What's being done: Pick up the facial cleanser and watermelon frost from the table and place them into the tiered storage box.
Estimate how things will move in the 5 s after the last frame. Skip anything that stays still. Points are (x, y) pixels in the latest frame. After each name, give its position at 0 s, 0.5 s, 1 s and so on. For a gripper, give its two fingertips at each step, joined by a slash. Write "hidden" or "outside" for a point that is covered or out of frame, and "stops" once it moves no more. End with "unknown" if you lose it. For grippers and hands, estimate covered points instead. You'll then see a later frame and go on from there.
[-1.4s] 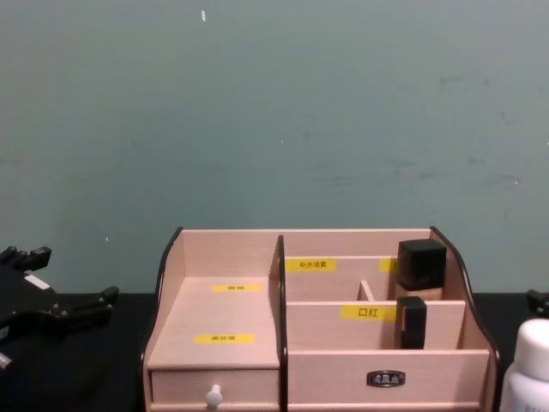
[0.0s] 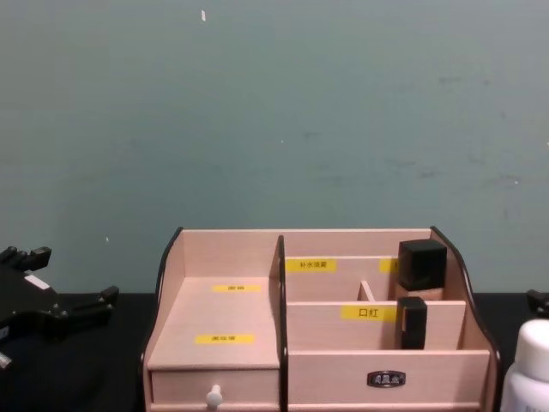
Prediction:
robot's right gripper: (536, 300)/outside outside outside outside outside outside outside outside (494, 409)/outside (496, 410)/outside (506, 399)/(542, 369)

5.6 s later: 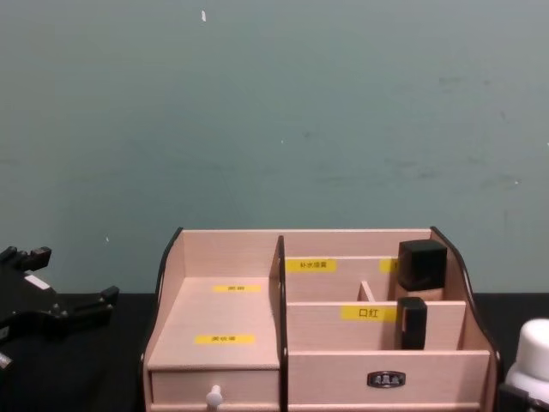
white spray bottle: (534, 410) (519, 364) (468, 246) (401, 197) (369, 185) (351, 199) (346, 217) (341, 234) (339, 250) (338, 265) (336, 274)
robot's right gripper: (507, 398)/(542, 370) (495, 334)/(528, 308) (438, 213)/(473, 194) (367, 161)/(403, 147) (339, 157)/(374, 143) (323, 171)/(357, 157) (315, 183)/(349, 168) (313, 207)/(346, 192) (311, 230)/(344, 214) (313, 253)/(345, 236) (312, 255)/(346, 236)

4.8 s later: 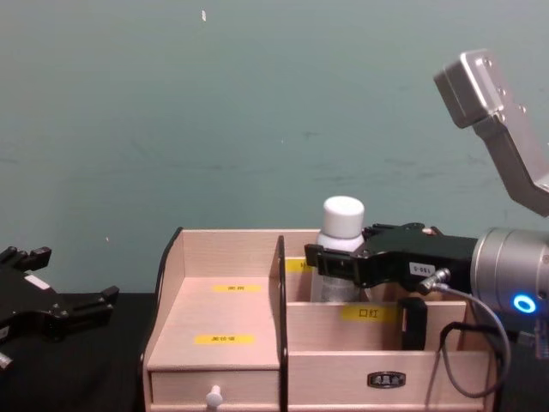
robot's right gripper: (313, 254)/(345, 237) (312, 235)/(361, 209) (326, 199)/(383, 170) (392, 220)/(450, 179) (466, 397)/(520, 331) outside outside outside outside outside outside

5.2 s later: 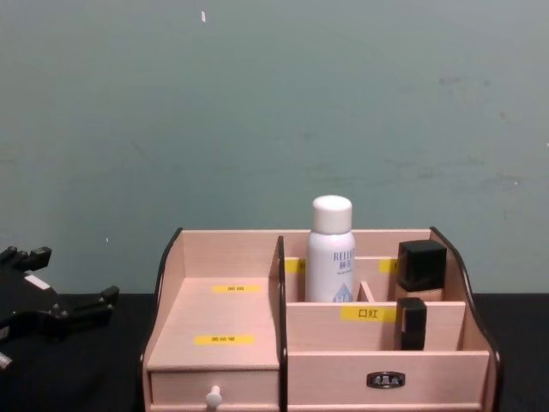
clear jar with blue lid: hidden hidden hidden (371, 401) (295, 319) (248, 289) (233, 284) (230, 288) (228, 293) (229, 299) (228, 300)
robot's right gripper: outside outside outside (363, 400)/(402, 359) (284, 315)/(327, 278) (229, 280)/(274, 250) (219, 271)/(262, 247) (215, 274)/(258, 252) (216, 290)/(257, 268) (216, 291)/(257, 270) (208, 295)/(267, 264)

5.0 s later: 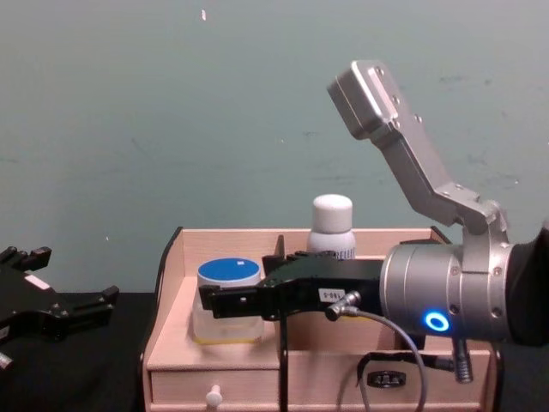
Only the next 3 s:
robot's right gripper: (208, 295)/(267, 264) (223, 215)/(286, 179) (359, 105)/(436, 72) (503, 165)/outside (509, 256)/outside (509, 247)/outside unknown

